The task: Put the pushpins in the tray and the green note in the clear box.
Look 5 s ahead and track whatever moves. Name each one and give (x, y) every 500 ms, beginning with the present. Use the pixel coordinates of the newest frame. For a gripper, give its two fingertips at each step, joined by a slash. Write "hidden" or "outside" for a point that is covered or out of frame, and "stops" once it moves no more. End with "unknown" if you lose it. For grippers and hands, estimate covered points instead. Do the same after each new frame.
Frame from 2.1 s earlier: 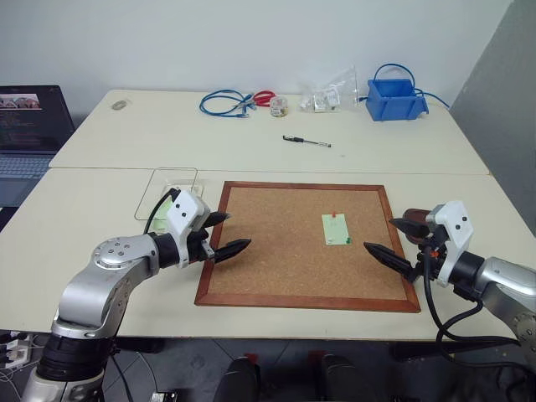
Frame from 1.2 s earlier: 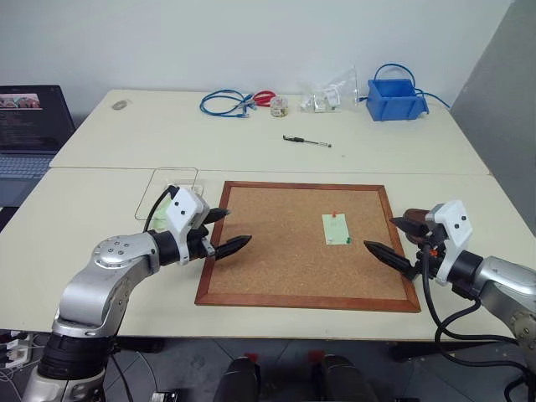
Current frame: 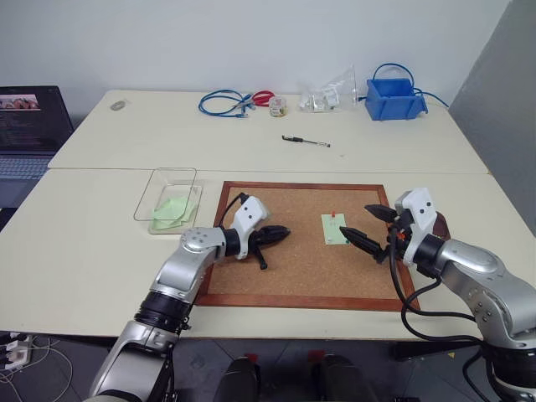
red pushpin: (333, 214) (333, 214) (333, 214) (333, 215) (333, 210) (334, 202) hidden hidden hidden hidden hidden
left gripper: (291, 232)/(289, 229) (293, 236)/(291, 234) (291, 239)/(290, 236) (291, 239)/(290, 237) (291, 240)/(290, 237) (292, 241)/(290, 239) stops
right gripper: (339, 227)/(364, 207) (333, 220)/(358, 203) (322, 220)/(342, 207) (327, 220)/(335, 214) (331, 211)/(333, 208) (360, 200)/(362, 198) (414, 205)/(417, 203) (422, 218)/(425, 217) (418, 225)/(427, 220) (394, 231)/(413, 218) (351, 244)/(374, 223)

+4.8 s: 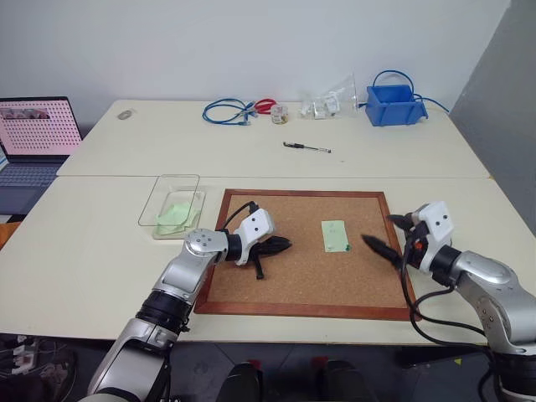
green pushpin: (348, 246) (348, 246) (348, 247) (348, 248) hidden hidden hidden (429, 222) hidden (429, 222) (429, 222)
right gripper: (361, 235)/(387, 216) (337, 257)/(354, 233) (341, 253)/(351, 239) (346, 248)/(348, 245) (387, 214)/(389, 212) (428, 216)/(430, 214) (431, 222)/(433, 220) (417, 227)/(440, 215) (381, 222)/(409, 211) (325, 260)/(340, 234) (323, 260)/(333, 243)

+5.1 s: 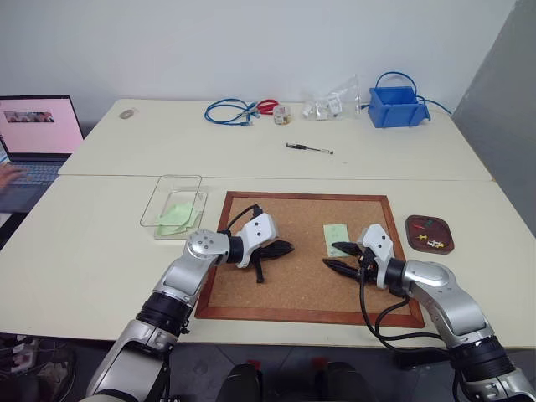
green paper note: (338, 240) (338, 240) (338, 214) (334, 216) (329, 218) (324, 217) (320, 217) (319, 214) (320, 211) (321, 209) (303, 195)
left gripper: (294, 249)/(292, 246) (294, 249)/(292, 246) (294, 249)/(292, 246) (300, 244)/(300, 226) (305, 240)/(308, 206) (315, 241)/(321, 205) (323, 235)/(328, 209) (323, 221)/(325, 214) (324, 212)/(324, 208) (320, 210)/(320, 207) (301, 199)/(300, 196)
right gripper: (322, 260)/(332, 245) (327, 252)/(329, 250) (337, 222)/(338, 219) (332, 224)/(333, 221) (327, 225)/(329, 222) (321, 226)/(323, 223) (317, 226)/(319, 223) (317, 221)/(318, 219) (325, 210)/(327, 206) (335, 199)/(337, 195) (343, 201)/(345, 198)

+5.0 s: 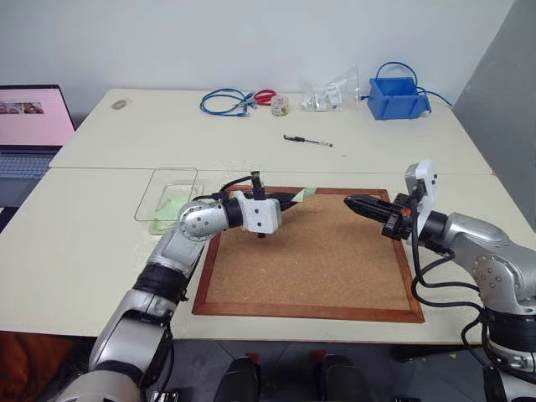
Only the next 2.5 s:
green paper note: (303, 195) (310, 191) (342, 209) (337, 209) (226, 186) (172, 208)
left gripper: (301, 199)/(300, 196) (312, 193)/(309, 189) (343, 209)/(340, 206) (338, 210)/(334, 207) (231, 187)/(222, 184) (172, 178)/(131, 175)
right gripper: (343, 201)/(345, 198) (405, 218)/(407, 207) (421, 227)/(436, 213) (413, 226)/(435, 213) (348, 220)/(368, 195) (308, 216)/(327, 187)

